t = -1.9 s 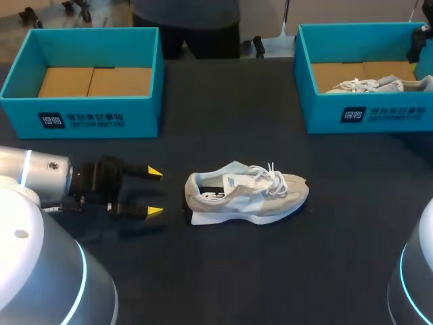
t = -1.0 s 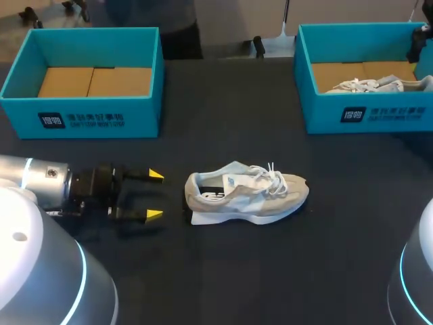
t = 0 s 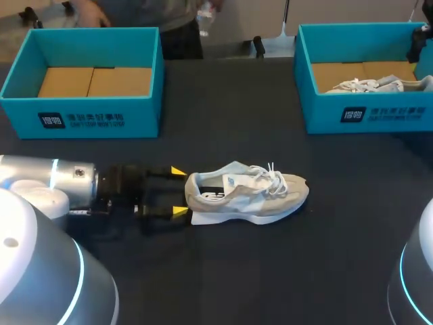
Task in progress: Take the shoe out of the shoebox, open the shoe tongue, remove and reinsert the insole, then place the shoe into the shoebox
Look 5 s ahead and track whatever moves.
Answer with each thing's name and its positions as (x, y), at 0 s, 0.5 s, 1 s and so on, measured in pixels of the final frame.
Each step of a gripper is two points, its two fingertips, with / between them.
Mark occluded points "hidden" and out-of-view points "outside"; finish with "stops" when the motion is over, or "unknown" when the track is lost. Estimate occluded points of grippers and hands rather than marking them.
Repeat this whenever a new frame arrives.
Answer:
robot's left gripper: (184, 179)/(186, 209) (193, 185)/(195, 213) (200, 186)/(203, 215) (205, 189)/(207, 215) stops
robot's right gripper: (413, 69)/outside (413, 69)/outside (413, 69)/outside (413, 69)/outside (413, 69)/outside (413, 69)/outside (403, 69)/outside (374, 73)/(411, 72) (355, 92)/(392, 91) (354, 93)/(392, 91) (326, 105)/(365, 104)

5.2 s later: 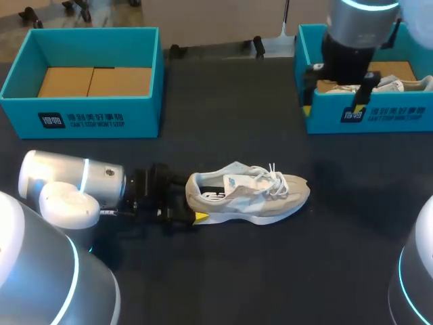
robot's right gripper: (310, 113)/(350, 112) (271, 137)/(312, 137) (255, 147)/(296, 145) (255, 151)/(295, 148) (233, 161)/(272, 157) (219, 174)/(257, 168) (210, 183)/(247, 176) (217, 190)/(252, 182) (231, 192)/(263, 182) (238, 181)/(263, 173) (249, 176)/(251, 175)

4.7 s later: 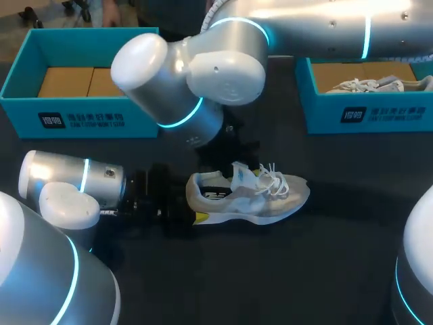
robot's right gripper: (241, 179)/(257, 175) (256, 173)/(257, 173) (280, 173)/(281, 173) (296, 179)/(297, 179) (296, 189)/(307, 186) (290, 183)/(324, 173) (287, 169)/(323, 159) (273, 152)/(309, 138) (253, 139)/(284, 113) (234, 144)/(250, 106) (229, 155)/(231, 133)

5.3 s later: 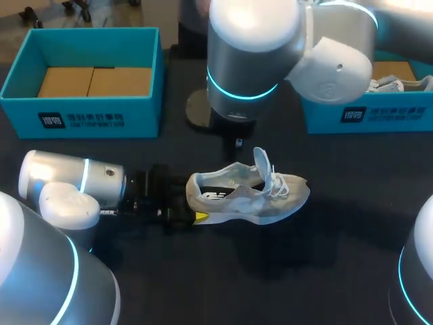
robot's right gripper: (230, 150)/(230, 145) (231, 147)/(231, 147) (231, 165)/(231, 165) (233, 177)/(233, 177) (231, 190)/(231, 190) (234, 192)/(234, 192) (232, 193)/(232, 186) (231, 200)/(231, 186) (228, 203)/(228, 201) (234, 197)/(234, 196) (240, 181)/(240, 180)

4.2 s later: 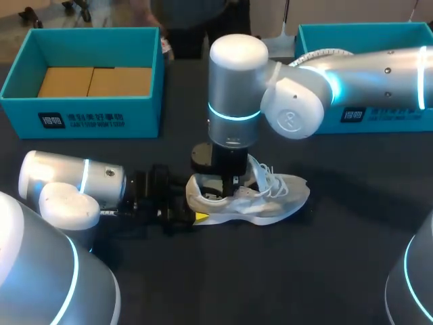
black insole: (245, 195) (244, 191) (243, 187) (240, 183) (228, 178) (219, 177) stops
robot's right gripper: (229, 202)/(229, 201) (237, 189)/(237, 188) (244, 176)/(244, 175) (233, 171)/(233, 171) (217, 164)/(217, 164) (208, 166)/(207, 162) (217, 167)/(212, 149) (212, 165)/(209, 151) (212, 171)/(210, 163) (209, 174)/(205, 170) (202, 175)/(199, 174)

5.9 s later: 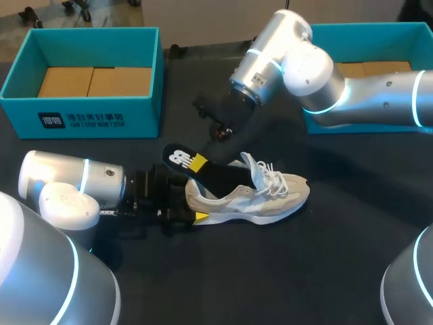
black insole: (214, 176) (208, 160) (201, 143) (194, 124) (187, 100) (173, 73) (198, 67) (224, 61) (249, 56) (257, 53) (269, 56)
robot's right gripper: (193, 171)/(193, 171) (180, 139)/(180, 138) (173, 121)/(173, 121) (174, 122)/(174, 121) (163, 79)/(164, 79) (157, 45)/(157, 45) (163, 49)/(163, 49) (201, 33)/(201, 34) (229, 20)/(230, 21) (236, 15)/(237, 16) (251, 10)/(251, 11)

